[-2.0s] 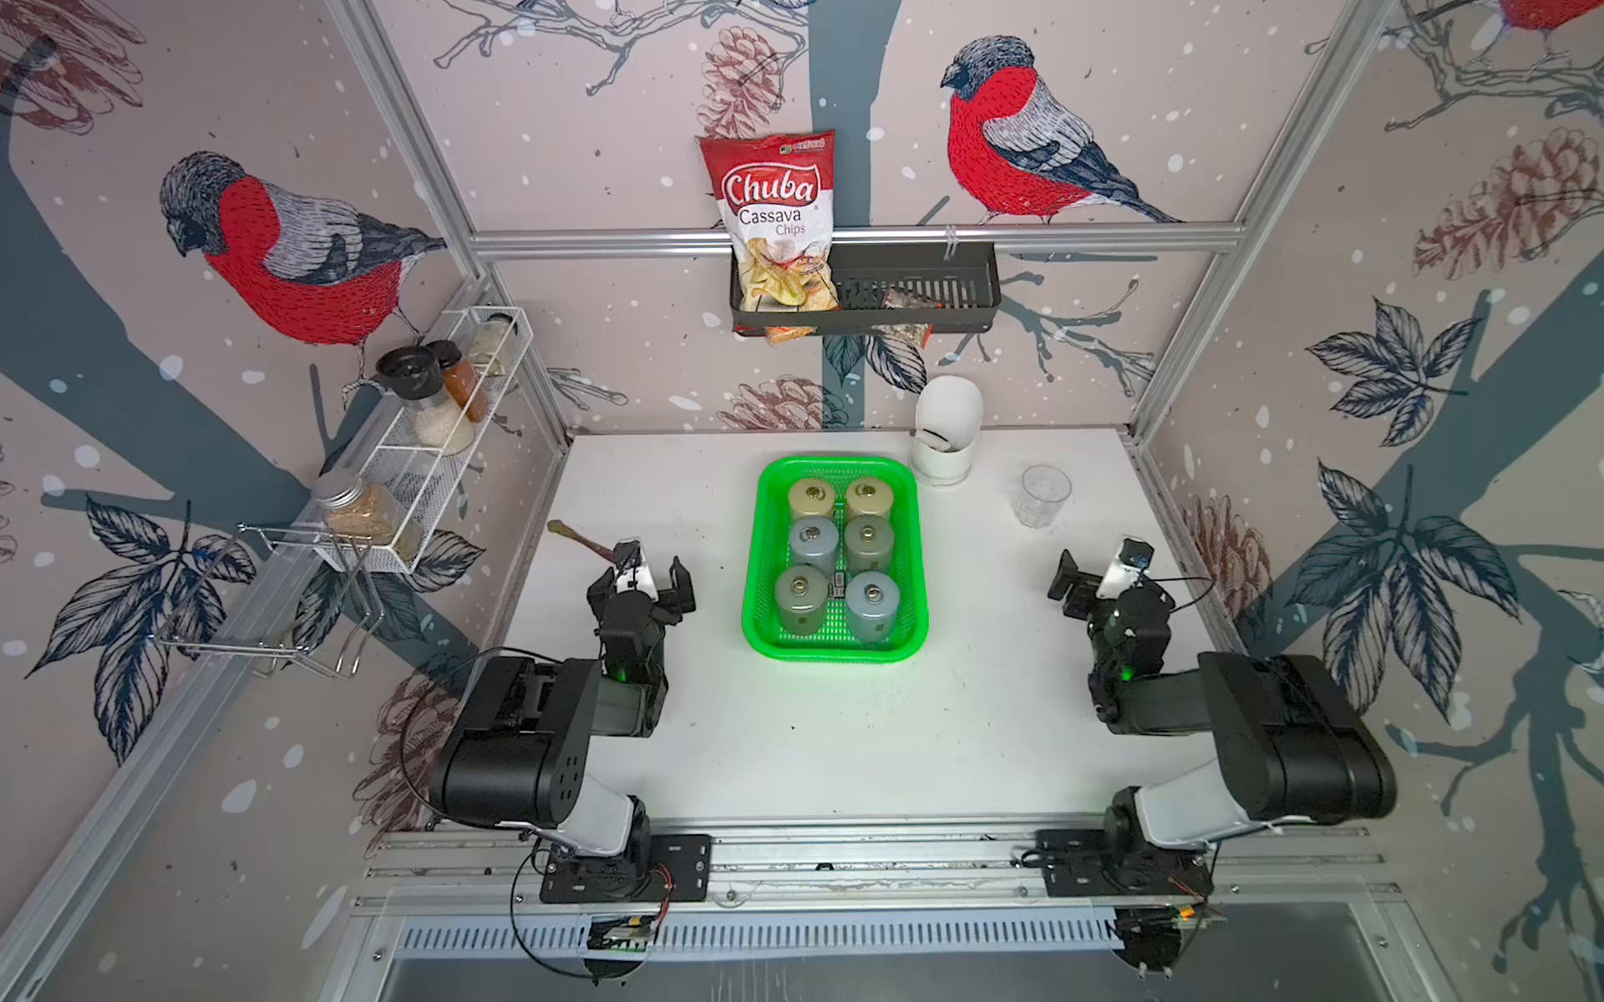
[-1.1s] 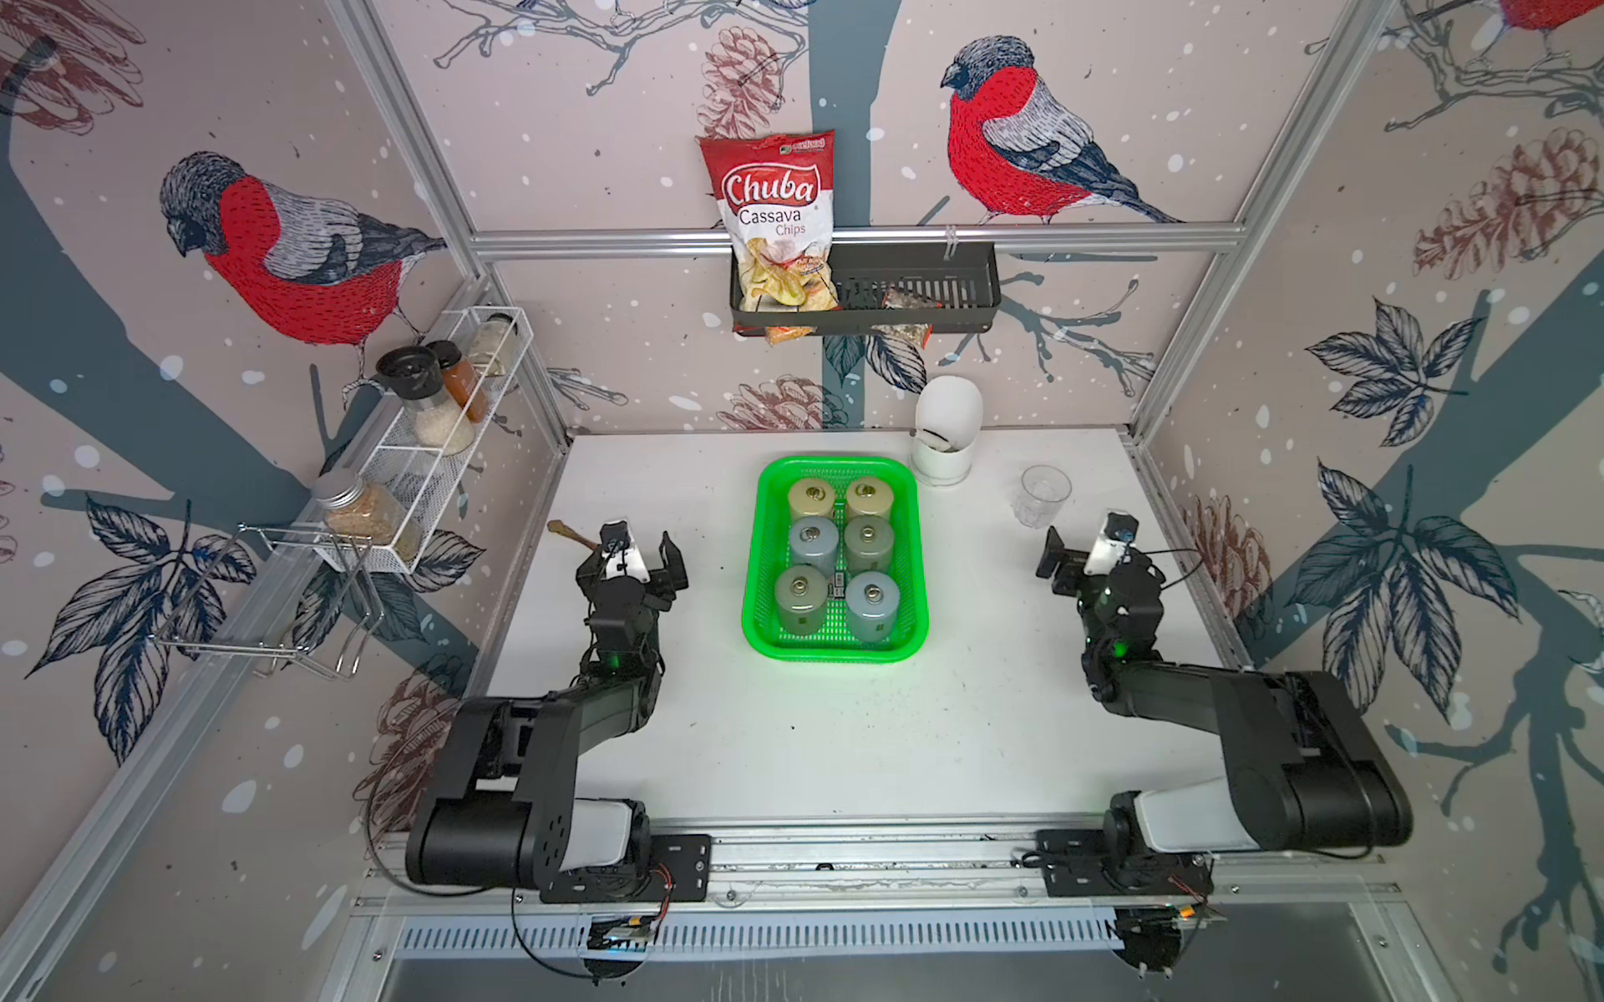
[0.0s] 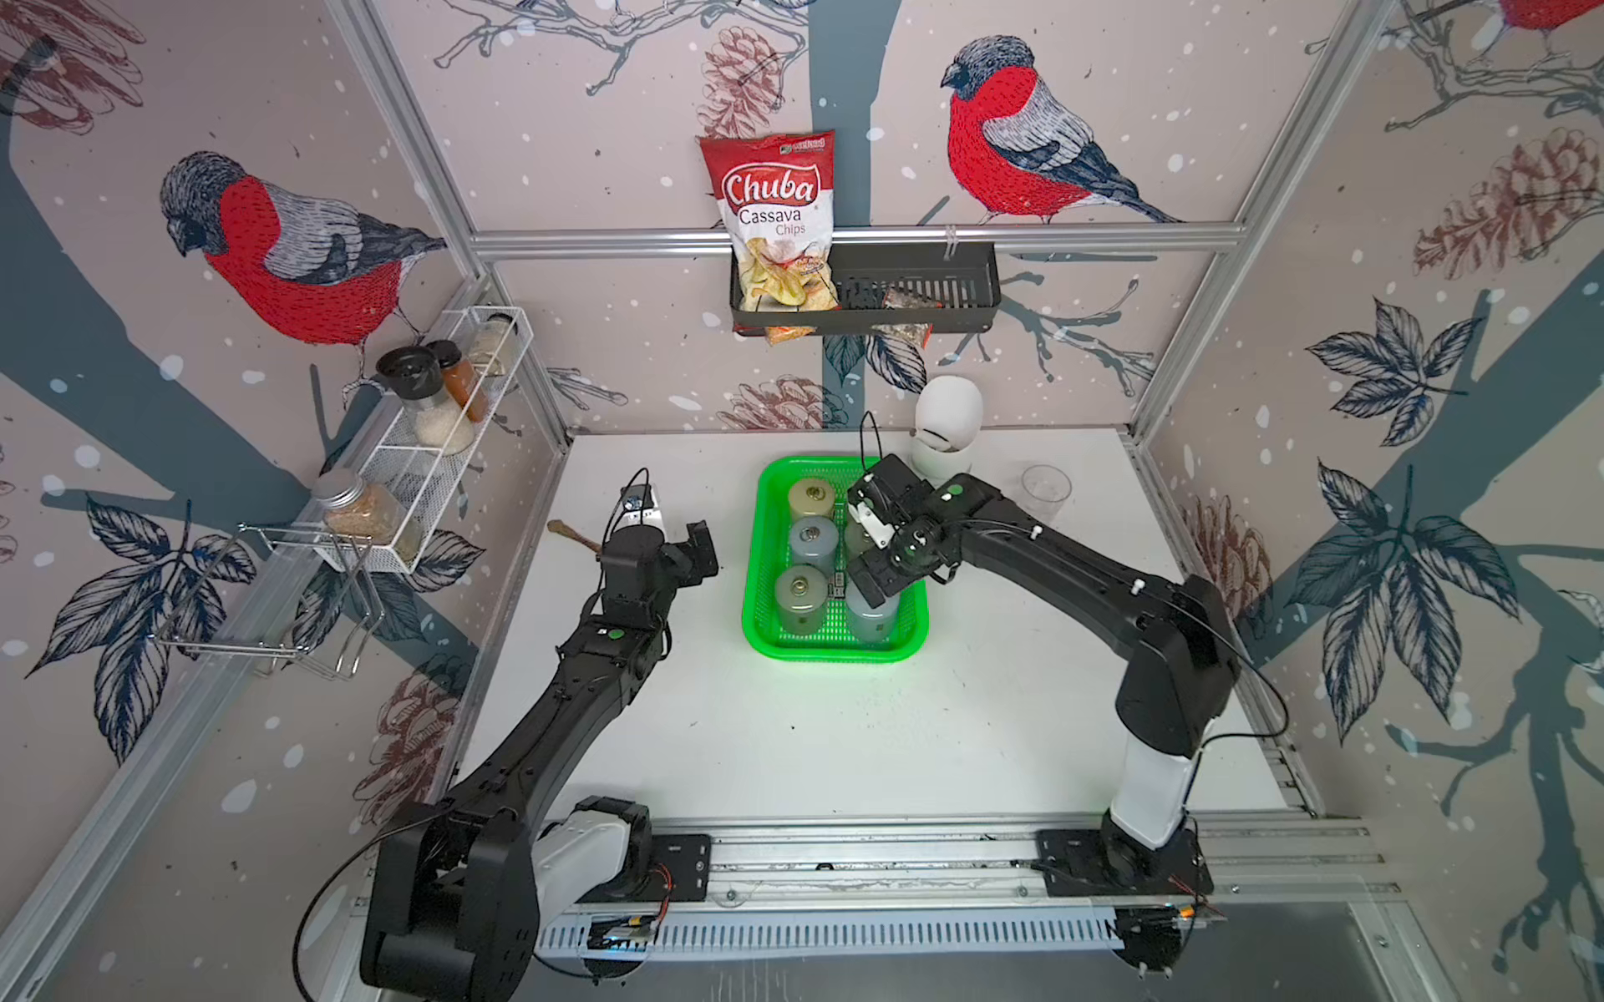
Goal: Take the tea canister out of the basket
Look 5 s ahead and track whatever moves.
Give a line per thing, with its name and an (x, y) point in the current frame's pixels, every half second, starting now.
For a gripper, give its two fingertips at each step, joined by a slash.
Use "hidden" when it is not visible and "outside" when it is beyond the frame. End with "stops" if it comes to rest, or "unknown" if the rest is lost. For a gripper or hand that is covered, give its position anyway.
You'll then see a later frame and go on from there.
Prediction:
blue-grey tea canister: (872, 604) (872, 604) (872, 605) (872, 607) (872, 609) (891, 580) (910, 551) (938, 533) (1006, 553) (1034, 564) (1038, 569)
robot's right gripper: (862, 590)/(913, 557) (851, 609)/(899, 575) (849, 618)/(896, 585) (847, 615)/(891, 585) (851, 615)/(891, 587) (854, 614)/(893, 587) (855, 582)/(898, 554) (925, 531)/(976, 513) (1016, 564)/(1070, 561) stops

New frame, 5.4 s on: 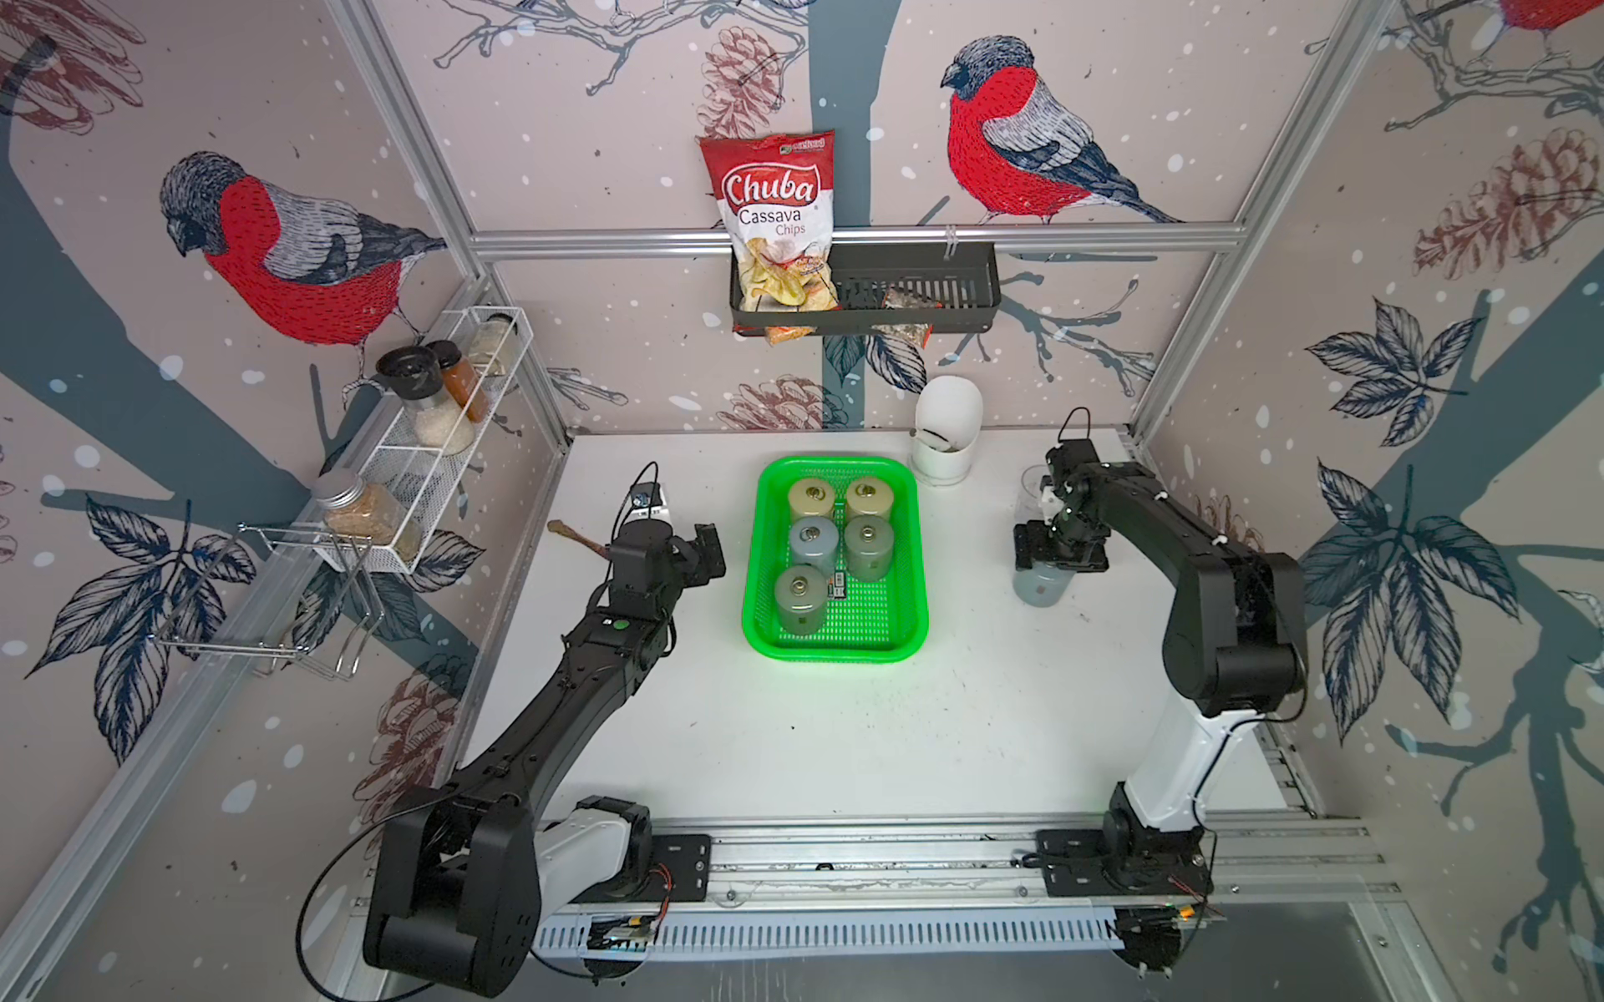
robot's right gripper: (1019, 567)/(1070, 570) (1018, 570)/(1069, 573) (1015, 569)/(1073, 573) (1016, 555)/(1076, 556) (995, 524)/(1058, 517) (915, 526)/(972, 503) (863, 551)/(910, 519) (853, 553)/(897, 520) (851, 559)/(892, 527) stops

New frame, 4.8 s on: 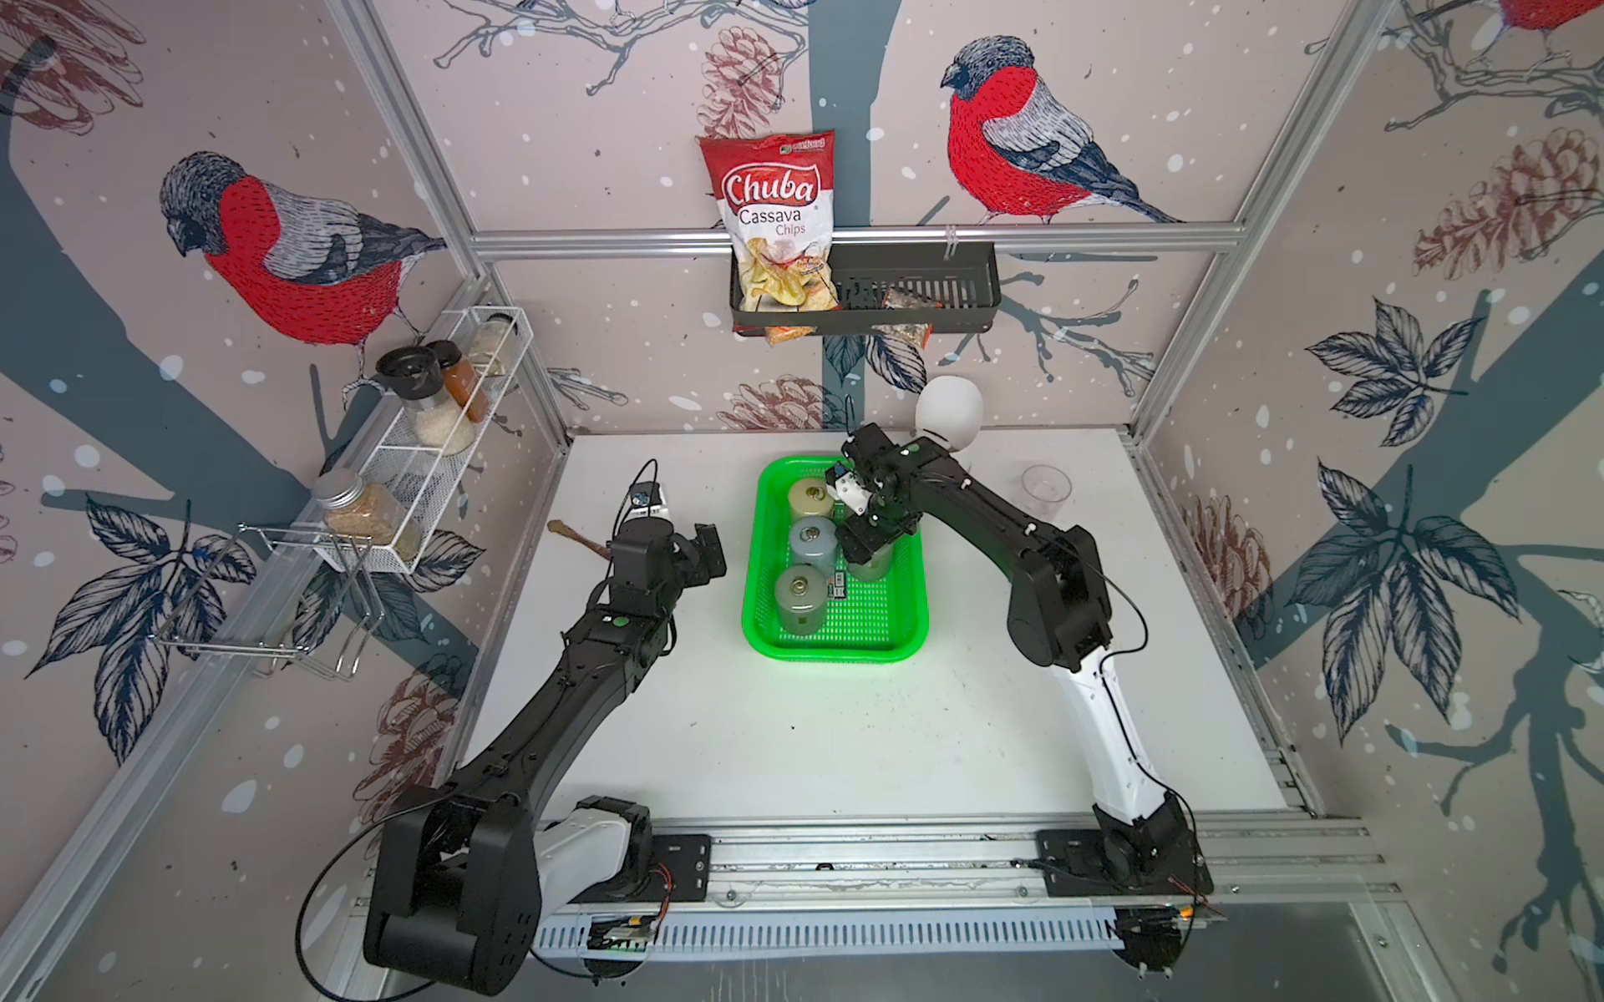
green tea canister: (867, 546) (869, 547) (871, 548) (873, 546) (876, 532) (892, 518) (936, 527) (983, 549) (984, 560) stops
robot's right gripper: (850, 558)/(884, 533) (850, 558)/(885, 532) (851, 561)/(886, 534) (853, 557)/(889, 529) (853, 542)/(891, 512) (863, 521)/(905, 491) (923, 526)/(969, 502) (963, 549)/(1011, 533) (963, 561)/(1009, 548) (960, 568)/(1005, 555) (958, 573)/(1003, 560)

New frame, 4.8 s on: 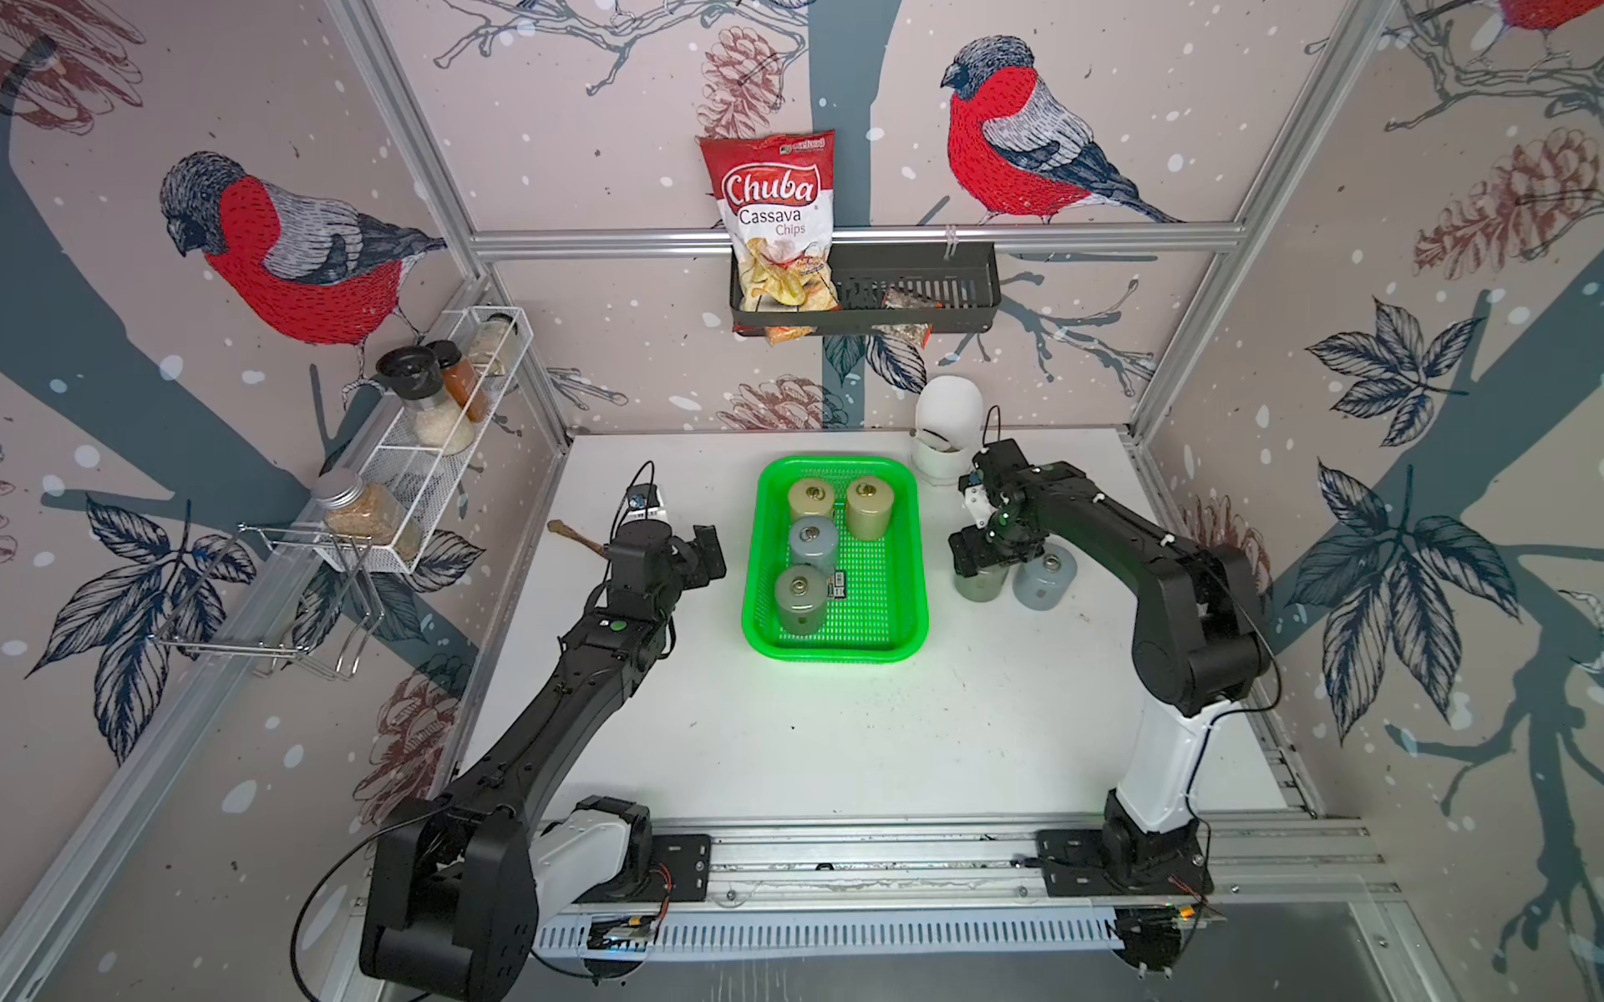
robot's right gripper: (958, 570)/(1003, 557) (959, 576)/(1003, 563) (958, 577)/(1002, 563) (950, 576)/(1001, 561) (935, 522)/(989, 501) (842, 560)/(889, 522) (785, 607)/(829, 566) stops

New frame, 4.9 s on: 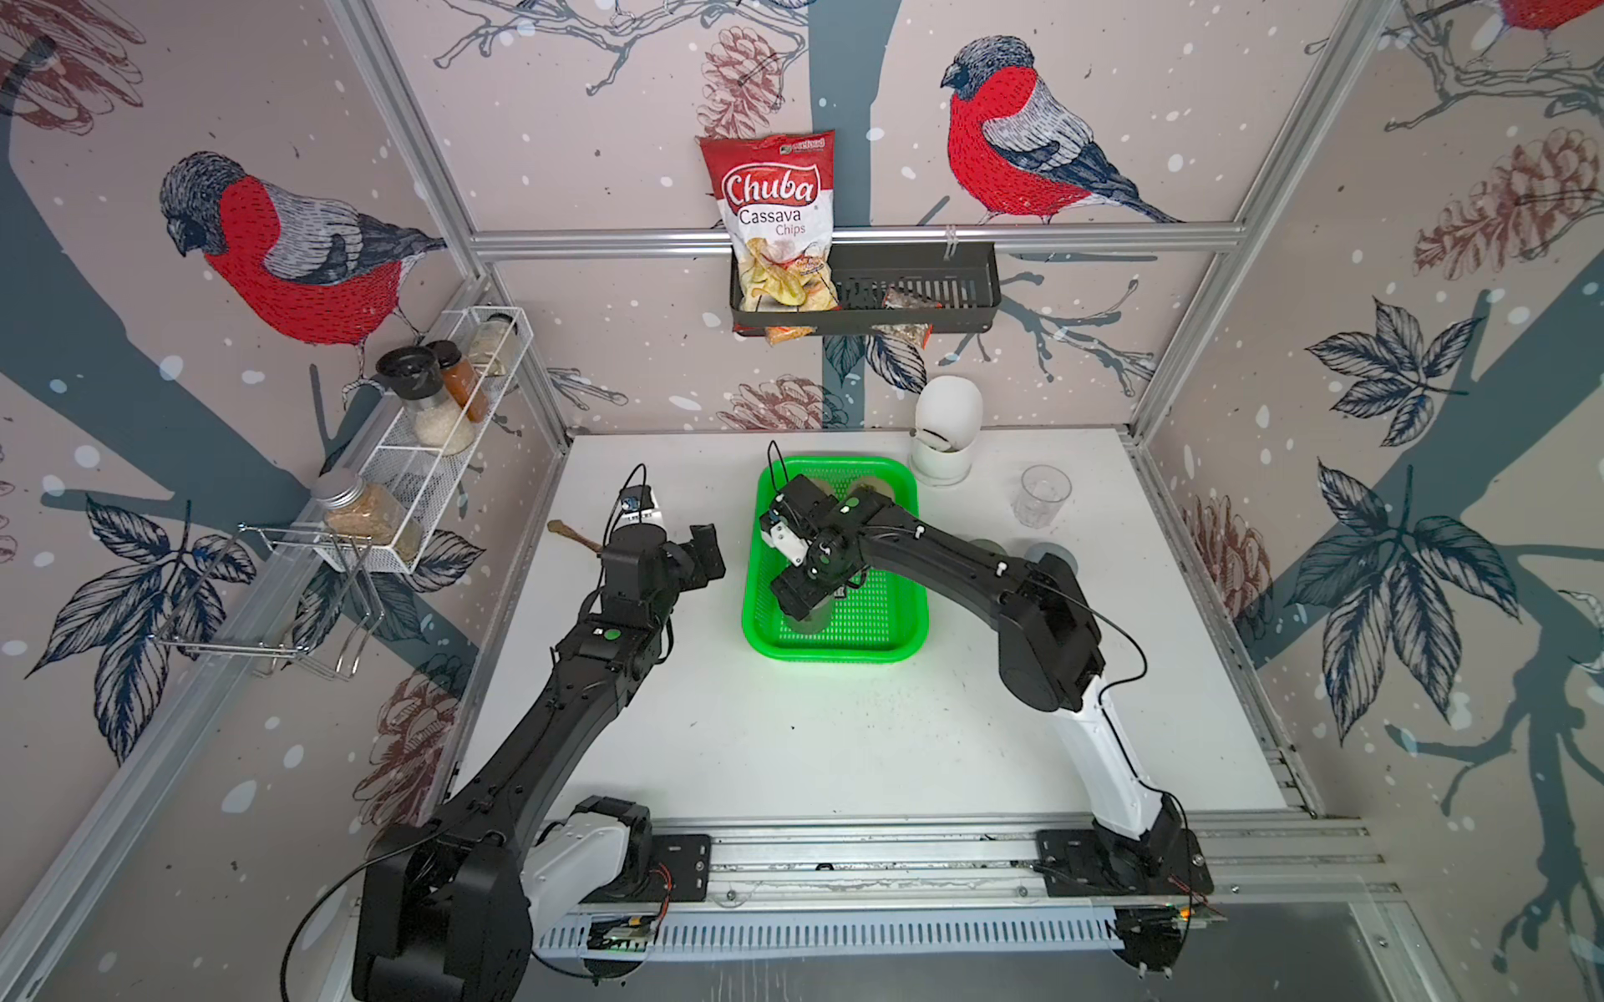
green tea canister: (807, 599) (844, 573) (938, 542) (1038, 529) (1105, 546) (1113, 564) stops
robot's right gripper: (784, 609)/(821, 578) (795, 573)/(835, 542) (885, 520)/(934, 500) (1011, 521)/(1068, 522) (1083, 532)/(1143, 544) (1090, 550)/(1146, 566) (1084, 554)/(1138, 569) stops

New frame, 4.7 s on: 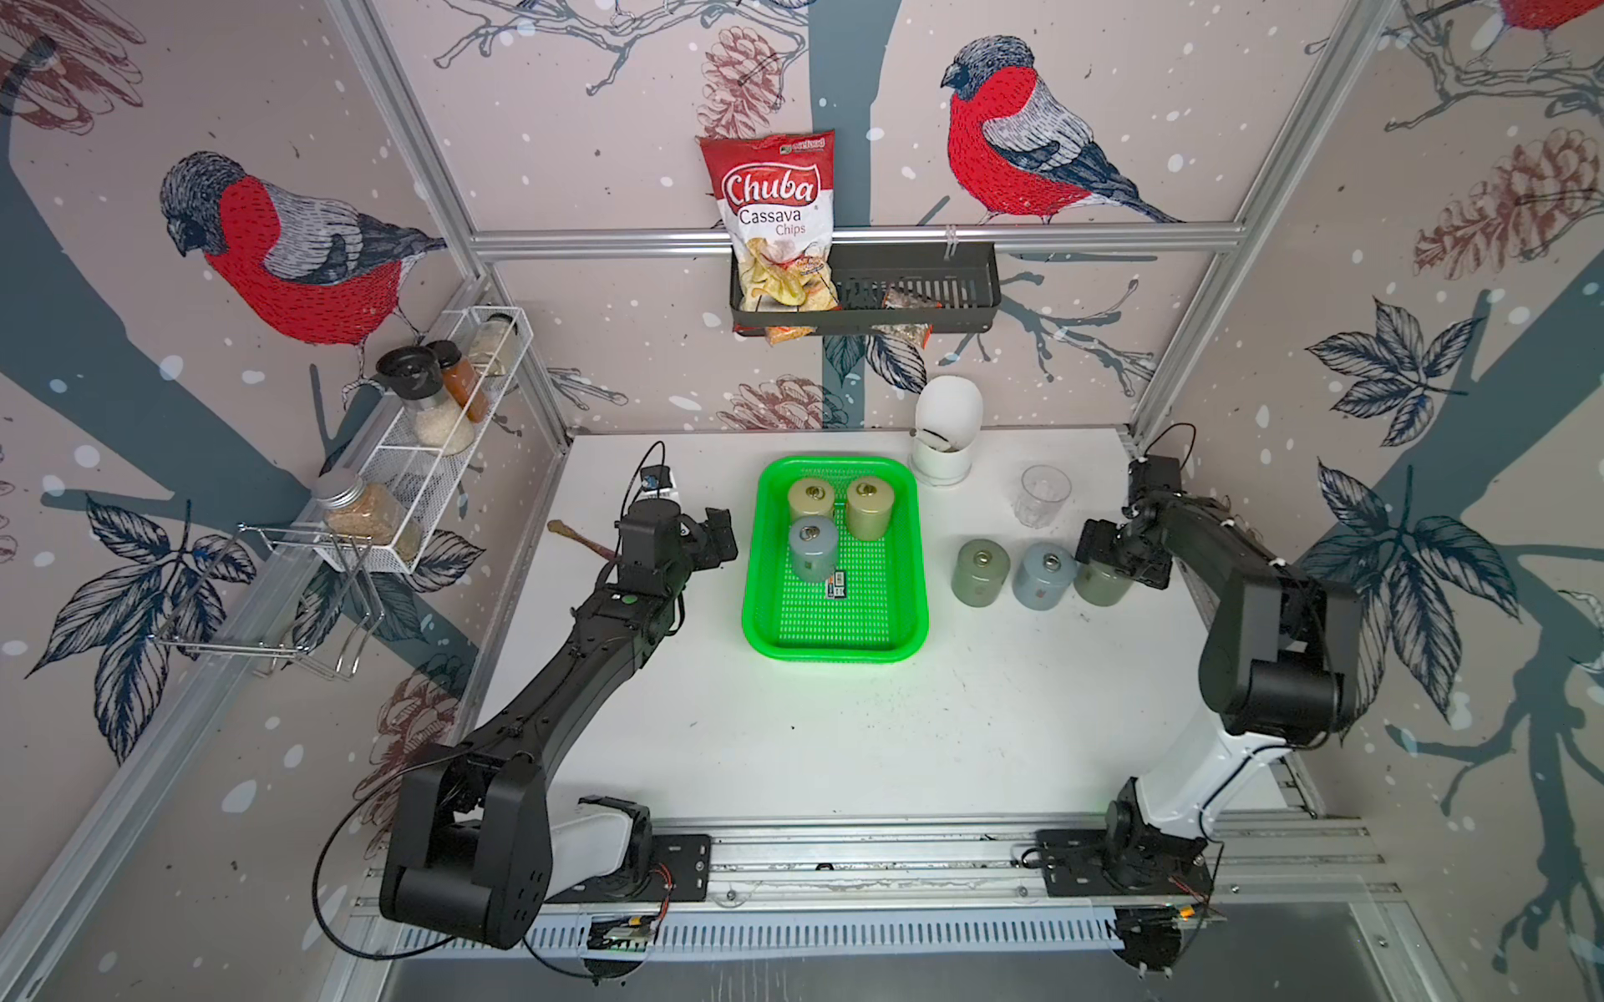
robot's right gripper: (1083, 558)/(1135, 576) (1079, 556)/(1138, 576) (1084, 543)/(1145, 564) (1074, 516)/(1139, 531) (999, 497)/(1064, 497) (847, 525)/(902, 504) (782, 543)/(834, 518) (783, 554)/(834, 530) stops

